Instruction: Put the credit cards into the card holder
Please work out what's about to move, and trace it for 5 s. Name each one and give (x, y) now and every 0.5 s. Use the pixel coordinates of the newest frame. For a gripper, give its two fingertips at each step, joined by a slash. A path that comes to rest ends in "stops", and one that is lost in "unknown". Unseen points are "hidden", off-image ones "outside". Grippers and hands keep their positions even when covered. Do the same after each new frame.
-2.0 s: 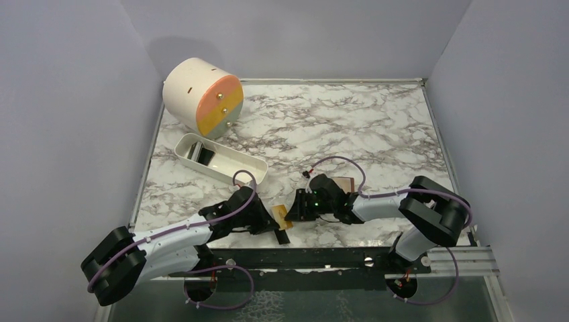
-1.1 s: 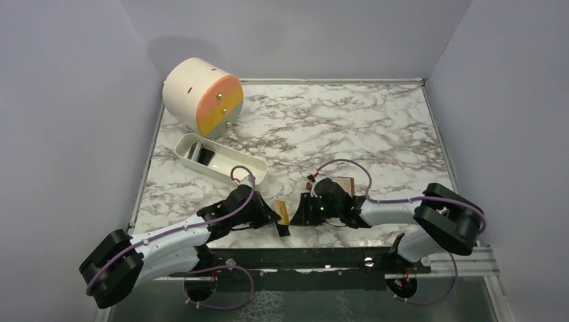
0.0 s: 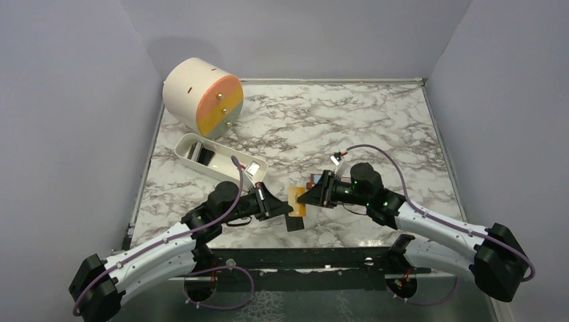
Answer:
gold credit card: (297, 202) (299, 199) (300, 197) (300, 195) (304, 188) (314, 176) (330, 169) (340, 180) (336, 188) (334, 190) (332, 193)
black credit card: (294, 216) (295, 214) (296, 212) (295, 212) (293, 217) (296, 212) (304, 202) (311, 196) (309, 199) (304, 202) (302, 203)
robot's left gripper: (293, 208)/(293, 208) (293, 208)/(293, 208) (294, 205)/(294, 205) (291, 204)/(291, 204) (290, 208)/(290, 208) (293, 207)/(293, 207) (306, 193)/(306, 193) (312, 193)/(312, 193) (312, 193)/(312, 193) (305, 195)/(305, 195) (302, 196)/(302, 196)
robot's right gripper: (298, 199)/(301, 200) (304, 195)/(304, 196) (306, 191)/(306, 191) (306, 192)/(306, 192) (310, 187)/(311, 187) (318, 167)/(319, 167) (337, 164)/(338, 164) (344, 177)/(345, 178) (338, 186)/(339, 187) (338, 185)/(339, 185) (335, 192)/(336, 193)

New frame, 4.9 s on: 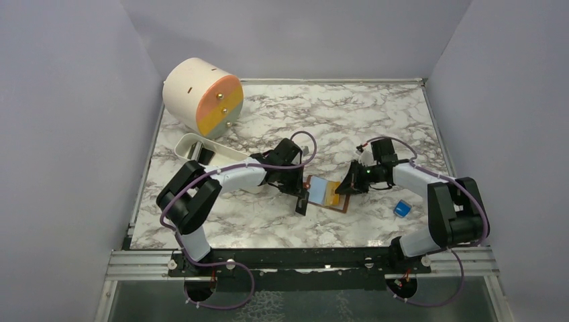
robot's left gripper: (303, 195)/(303, 195) (301, 197)/(301, 197) (301, 198)/(301, 198) (301, 202)/(301, 202) (302, 203)/(302, 203) (302, 204)/(302, 204) (298, 195)/(298, 195) (296, 181)/(296, 181) (298, 189)/(298, 189) (301, 193)/(301, 193) (305, 196)/(305, 196)

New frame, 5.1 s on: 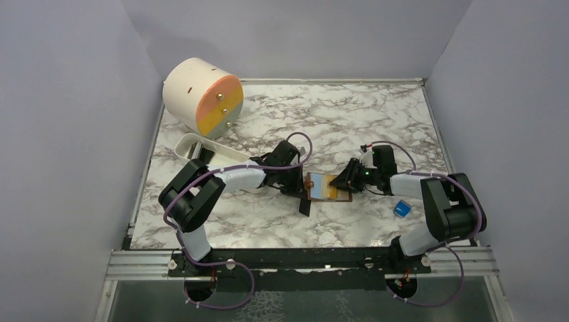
gold credit card: (331, 187) (341, 187) (344, 187) (345, 187) (340, 186) (335, 185) (336, 185) (333, 185) (328, 186) stops
black credit card: (305, 204) (306, 204) (309, 199) (311, 196) (312, 196) (312, 197) (313, 197) (314, 199) (309, 203) (307, 197) (311, 185)
brown card holder: (330, 187) (340, 186) (343, 186) (344, 186) (342, 186) (340, 186) (340, 186) (340, 186) (337, 187) stops
robot's left gripper: (306, 197)/(306, 197) (308, 197)/(308, 197) (309, 194)/(309, 194) (314, 189)/(314, 189) (314, 189)/(314, 189) (314, 189)/(314, 189) (315, 189)/(315, 189) (317, 192)/(317, 192) (315, 196)/(315, 196) (306, 192)/(306, 192) (313, 177)/(313, 177)
robot's right gripper: (331, 183)/(335, 185) (336, 178)/(347, 184) (342, 180)/(355, 185) (340, 178)/(352, 183) (334, 180)/(345, 184) (333, 182)/(344, 186) (334, 179)/(344, 184) (331, 180)/(338, 182) (331, 182)/(335, 183) (339, 174)/(349, 177) (343, 178)/(354, 180)

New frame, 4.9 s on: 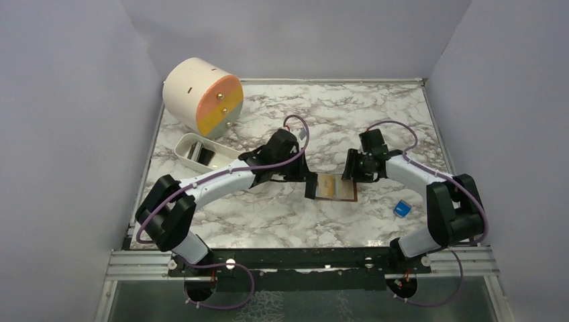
gold credit card: (327, 186) (321, 188) (309, 191) stops
brown card holder: (335, 187) (328, 189) (317, 192) stops
robot's right gripper: (343, 177)/(354, 180) (339, 180)/(348, 182) (332, 186)/(340, 187) stops

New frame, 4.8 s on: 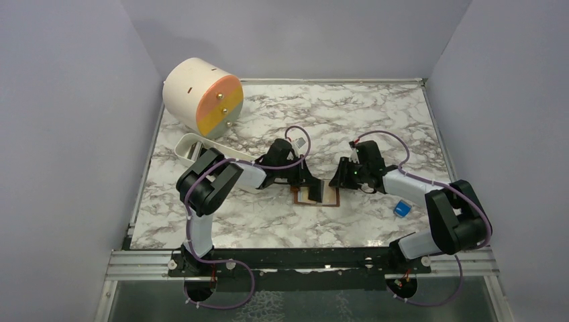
black credit card: (316, 190) (314, 191) (313, 191) (312, 191) (312, 193) (314, 196) (322, 201) (327, 199) (331, 199) stops
robot's left gripper: (317, 183)/(317, 183) (316, 183)/(316, 183) (313, 184)/(317, 183) (308, 181)/(315, 180) (306, 183)/(314, 182) (309, 188)/(317, 187) (315, 194)/(322, 193) (317, 192)/(324, 191) (319, 199)/(327, 197) (324, 202)/(330, 200) (324, 198)/(332, 198)
robot's right gripper: (330, 185)/(336, 186) (330, 185)/(336, 186) (330, 185)/(336, 187) (330, 187)/(335, 188) (330, 191)/(337, 193) (330, 193)/(335, 195) (328, 192)/(333, 194) (334, 191)/(343, 194) (337, 196)/(344, 198) (337, 202)/(341, 203) (340, 199)/(345, 200)

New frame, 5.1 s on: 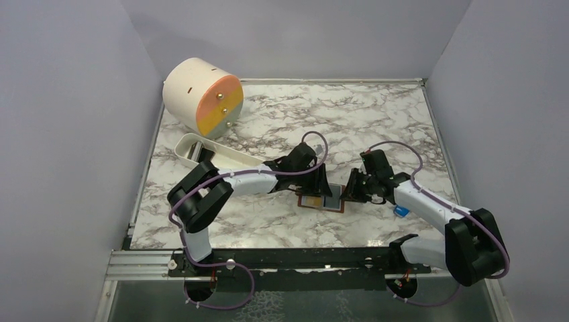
robot's left gripper: (322, 195)/(331, 194) (302, 181)/(311, 180) (301, 182)/(309, 180) (302, 182)/(311, 180) (304, 185)/(312, 182) (306, 184)/(313, 182) (310, 184)/(312, 183) (311, 182)/(312, 182) (314, 184)/(317, 182) (318, 183)/(320, 182) (320, 185)/(324, 183)
robot's right gripper: (341, 197)/(345, 198) (335, 189)/(339, 190) (320, 191)/(324, 192) (320, 194)/(322, 194) (319, 194)/(321, 194) (319, 194)/(321, 194) (318, 193)/(320, 194) (316, 192)/(318, 193) (315, 192)/(318, 193) (315, 191)/(319, 191) (320, 189)/(325, 189)

